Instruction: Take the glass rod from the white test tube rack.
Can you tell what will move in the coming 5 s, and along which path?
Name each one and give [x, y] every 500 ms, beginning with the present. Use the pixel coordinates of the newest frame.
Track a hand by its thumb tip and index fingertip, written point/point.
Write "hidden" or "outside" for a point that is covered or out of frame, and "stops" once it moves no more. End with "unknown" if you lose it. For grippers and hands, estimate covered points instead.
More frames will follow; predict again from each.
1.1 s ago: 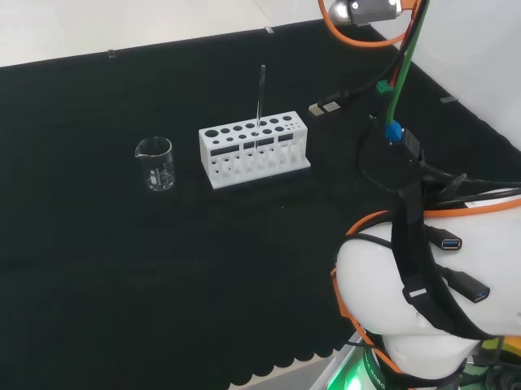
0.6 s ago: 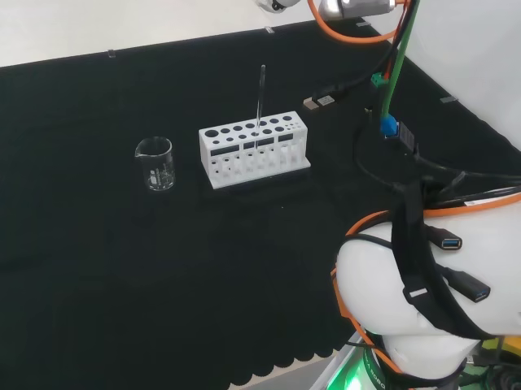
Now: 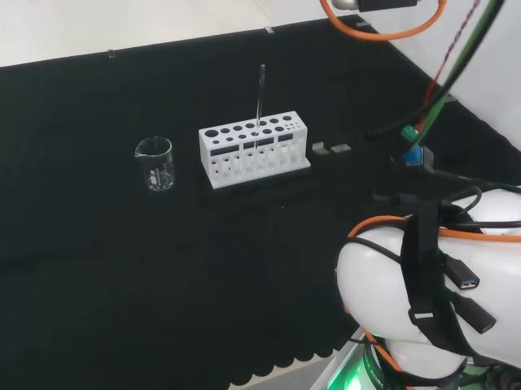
robot hand: [334, 2]/[285, 0] [336, 13]/[287, 0] [334, 12]/[286, 0] [329, 3]/[281, 0] outside outside outside [299, 14]/[262, 23] [296, 19]/[260, 27] [293, 27]/[257, 35] [289, 36]/[255, 43]

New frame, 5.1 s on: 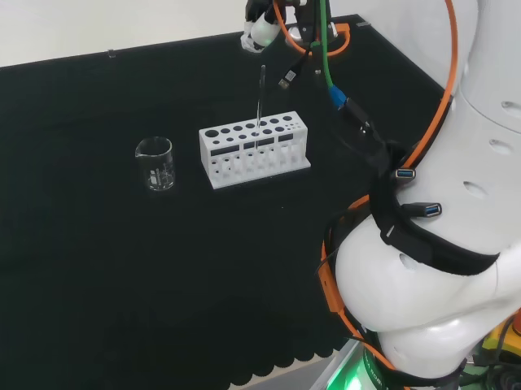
clear glass rod: [259, 115] [259, 115] [259, 115] [259, 115] [259, 115] [259, 115] [259, 115] [259, 115] [258, 115] [258, 104] [259, 90]
robot hand: [288, 37]/[254, 45] [289, 46]/[256, 55] [290, 57]/[257, 66] [289, 67]/[258, 79] [289, 73]/[260, 85] [287, 74]/[261, 86] [287, 74]/[262, 87] [288, 75]/[265, 87] [280, 78]/[263, 84] [280, 69]/[264, 72] [283, 56]/[265, 58]

